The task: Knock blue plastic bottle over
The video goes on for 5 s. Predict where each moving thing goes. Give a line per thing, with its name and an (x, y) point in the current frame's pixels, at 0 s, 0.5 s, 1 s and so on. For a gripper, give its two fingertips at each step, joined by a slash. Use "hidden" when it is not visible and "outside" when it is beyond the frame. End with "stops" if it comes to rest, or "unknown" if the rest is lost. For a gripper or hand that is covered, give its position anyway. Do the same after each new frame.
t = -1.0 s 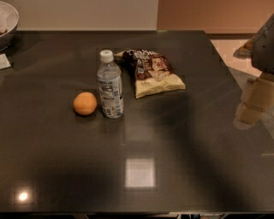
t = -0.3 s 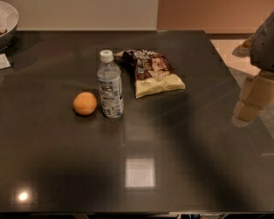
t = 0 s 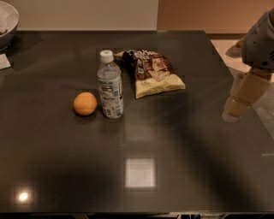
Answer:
clear plastic bottle with blue label: (110, 87) (110, 87) (110, 87) (110, 87) (110, 87) (110, 87) (110, 87) (110, 86) (110, 85) (113, 80) (123, 77)
robot gripper: (229, 118)/(229, 53) (205, 111)/(209, 53) (177, 101)/(185, 51) (164, 99)/(173, 51) (141, 99)/(149, 54) (132, 99)/(141, 55) (124, 99)/(132, 57) (116, 97)/(122, 61) (110, 89)/(112, 70) (113, 84)/(116, 65) (122, 80)/(125, 60)

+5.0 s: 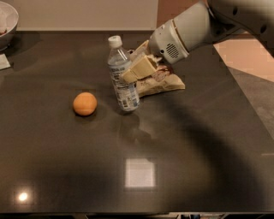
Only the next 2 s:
clear plastic bottle with blue label: (123, 77) (144, 79) (159, 88) (170, 98) (182, 109)
robot gripper: (122, 80)/(125, 60) (142, 82)/(145, 63) (156, 91)/(157, 70) (168, 103)/(167, 81) (180, 115)/(176, 92)

